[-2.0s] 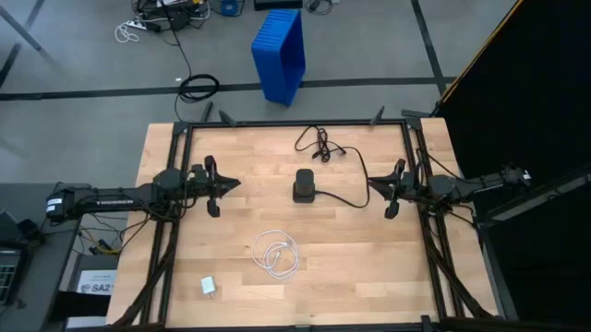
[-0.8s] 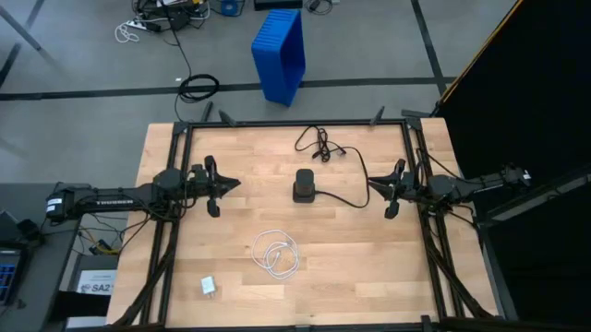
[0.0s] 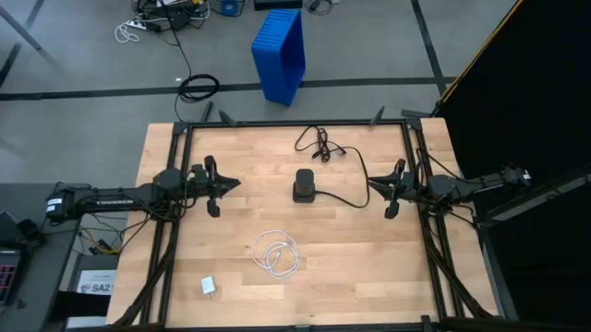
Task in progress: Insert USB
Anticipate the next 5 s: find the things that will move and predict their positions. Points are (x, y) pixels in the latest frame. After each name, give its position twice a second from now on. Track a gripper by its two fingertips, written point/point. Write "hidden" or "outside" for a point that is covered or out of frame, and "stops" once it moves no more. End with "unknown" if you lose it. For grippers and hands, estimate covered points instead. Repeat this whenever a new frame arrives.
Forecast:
robot's left gripper: (241, 182)/(241, 183) (241, 182)/(241, 183) (241, 182)/(241, 183) (241, 182)/(241, 183) (228, 194)/(228, 194) (232, 211)/(232, 211) (211, 248)/(211, 248) (214, 274)/(212, 284) (214, 273)/(215, 290) (210, 275)/(213, 291) (207, 279)/(208, 292)

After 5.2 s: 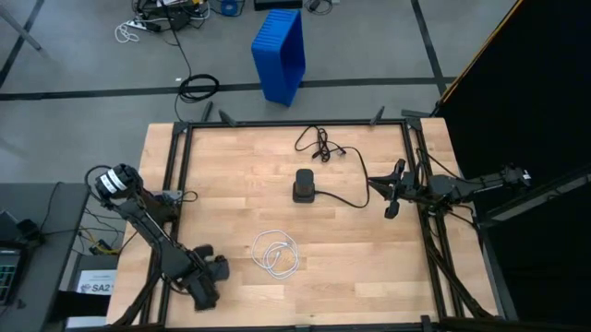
white USB charger: hidden (244, 248) (246, 247) hidden hidden (280, 207) (286, 207) (295, 204) (299, 203) (299, 205) (304, 210)
robot's left gripper: (214, 276)/(214, 284) (228, 258)/(228, 258) (238, 246)/(238, 252) (247, 241)/(245, 255) (246, 239)/(245, 247) (268, 202)/(269, 210) (280, 197)/(282, 204) (294, 195)/(294, 200) (295, 195)/(296, 201) (298, 201)/(298, 206) (295, 204)/(297, 213)
robot's right gripper: (368, 181)/(368, 179) (368, 181)/(368, 179) (368, 180)/(369, 179) (368, 180)/(369, 179) (368, 180)/(369, 178) (380, 170)/(380, 169) (363, 184)/(363, 183) (321, 205)/(322, 202) (297, 212)/(300, 204) (295, 209)/(297, 202) (297, 213)/(298, 209)

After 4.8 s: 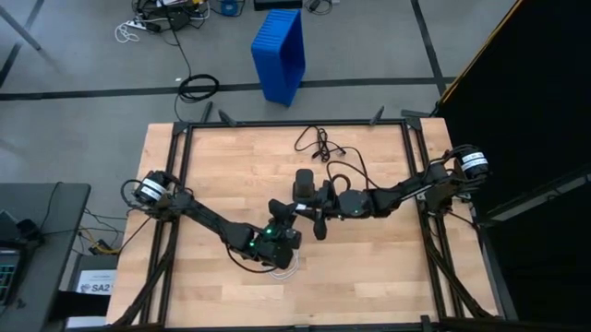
white USB charger: (300, 207) (310, 215) (326, 225) (339, 219) (338, 220) (336, 222) hidden hidden hidden (335, 223) (335, 223)
robot's left gripper: (298, 203)/(299, 209) (277, 207)/(283, 221) (278, 233)/(280, 250) (275, 231)/(277, 247) (273, 232)/(275, 248) (270, 234)/(272, 246) (274, 229)/(276, 241) stops
robot's right gripper: (296, 210)/(297, 206) (307, 218)/(308, 214) (321, 227)/(322, 223) (334, 223)/(335, 219) (333, 223)/(335, 218) (326, 223)/(328, 215) (303, 235)/(304, 226) (293, 239)/(294, 230) (288, 240)/(288, 232) (284, 249)/(283, 241) (283, 246)/(282, 239)

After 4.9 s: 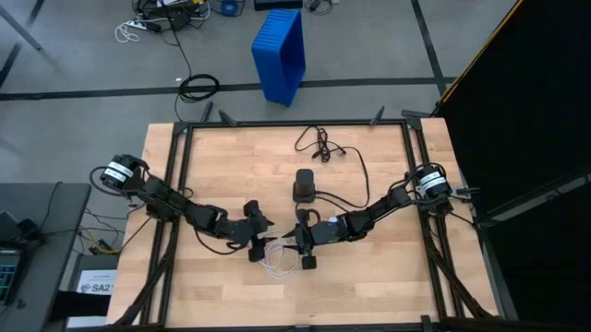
white USB cable: (276, 255) (276, 255) (276, 255) (276, 254) (277, 253) (278, 250) (276, 246) (274, 236) (272, 227) stops
robot's left gripper: (275, 225)/(277, 237) (274, 225)/(276, 237) (275, 225)/(276, 237) (275, 225)/(276, 237) (274, 225)/(276, 237) (278, 228)/(279, 240) (280, 234)/(279, 248) (274, 249)/(273, 263) (263, 247)/(263, 261) (266, 241)/(266, 255) (264, 238)/(266, 251)
robot's right gripper: (283, 246)/(282, 239) (285, 246)/(285, 239) (288, 247)/(287, 241) (288, 247)/(287, 241) (287, 244)/(286, 242) (284, 238)/(284, 238) (281, 230)/(281, 230) (284, 216)/(284, 216) stops

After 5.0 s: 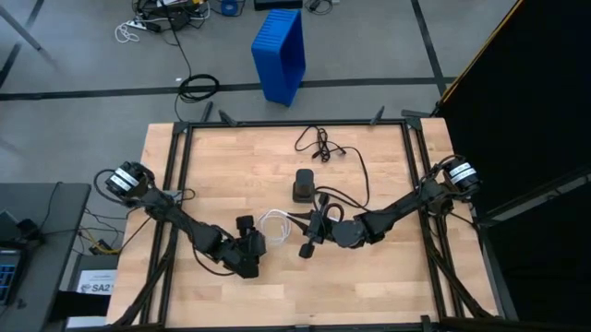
white USB cable: (273, 227) (273, 222) (263, 220) (252, 217) (249, 212) (250, 205) (262, 209) (271, 211) (283, 224) (287, 227) (282, 222)
robot's left gripper: (264, 238)/(266, 251) (270, 235)/(272, 247) (264, 239)/(264, 239) (245, 240)/(245, 240) (238, 206)/(238, 206) (224, 193)/(224, 193) (237, 209)/(237, 209) (246, 236)/(246, 236) (265, 252)/(265, 252) (267, 258)/(267, 258) (249, 232)/(249, 232)
robot's right gripper: (288, 215)/(288, 215) (287, 215)/(287, 215) (288, 216)/(288, 216) (290, 214)/(290, 214) (288, 248)/(288, 248) (300, 250)/(300, 250) (310, 217)/(310, 217) (321, 202)/(321, 202) (310, 205)/(310, 205) (311, 203)/(311, 203) (329, 209)/(329, 209)

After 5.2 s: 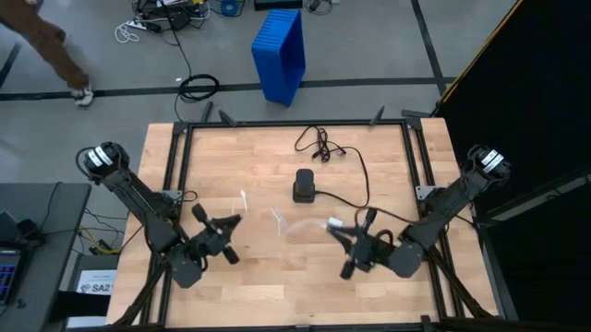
white USB cable: (279, 219) (285, 216) (281, 215) (281, 195) (287, 194) (292, 198) (288, 201) (277, 203) (270, 208) (264, 212) (263, 212)
robot's left gripper: (242, 215)/(242, 215) (243, 203)/(243, 203) (233, 196)/(233, 196) (224, 186)/(224, 186) (221, 185)/(222, 187) (233, 192)/(239, 204) (292, 230)/(293, 246) (299, 227)/(302, 242) (269, 207)/(274, 219) (266, 213)/(268, 225) (251, 220)/(252, 230)
robot's right gripper: (328, 229)/(328, 229) (354, 245)/(354, 245) (346, 237)/(346, 237) (350, 201)/(350, 201) (352, 196)/(352, 196) (350, 196)/(350, 196) (329, 198)/(329, 198) (298, 213)/(298, 213) (298, 217)/(298, 217) stops

